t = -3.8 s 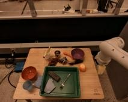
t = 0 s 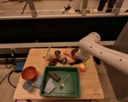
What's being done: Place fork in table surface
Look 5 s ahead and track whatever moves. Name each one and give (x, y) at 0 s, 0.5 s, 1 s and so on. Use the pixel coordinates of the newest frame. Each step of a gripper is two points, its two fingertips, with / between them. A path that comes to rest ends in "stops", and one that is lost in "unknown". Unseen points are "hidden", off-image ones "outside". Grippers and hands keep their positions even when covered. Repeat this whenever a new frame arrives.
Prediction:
robot's right gripper: (86, 67)/(75, 56) (84, 66)/(73, 56) (82, 64)/(70, 55) (81, 62)/(68, 54) (79, 61)/(66, 54) (79, 63)/(66, 57) (76, 68)/(62, 62) (75, 74)/(62, 68) (75, 78)/(62, 72) (74, 81)/(62, 75) (73, 82)/(62, 77)

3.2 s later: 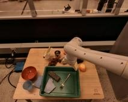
silver metal fork: (65, 82) (65, 82) (65, 82) (66, 82) (67, 82) (67, 82) (68, 82) (68, 81) (69, 79) (70, 78) (71, 77)
robot's right gripper: (75, 70)/(61, 64) (75, 76)/(62, 70) (75, 80)/(63, 73) (73, 81)/(61, 75) (72, 82)/(63, 78) (69, 80)/(67, 79) (69, 79)/(69, 78) (70, 77)/(69, 77) (72, 74)/(71, 74) (73, 72)/(72, 72) (73, 71)/(72, 71)

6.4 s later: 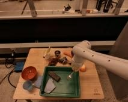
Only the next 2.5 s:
silver metal fork: (72, 73) (78, 74) (83, 74) (86, 79) (87, 81) (88, 82)
robot's right gripper: (74, 71)/(74, 71) (77, 71)/(76, 71) (85, 73)/(84, 72) (89, 77)/(86, 75) (95, 80)/(84, 76) (96, 81)/(83, 75)

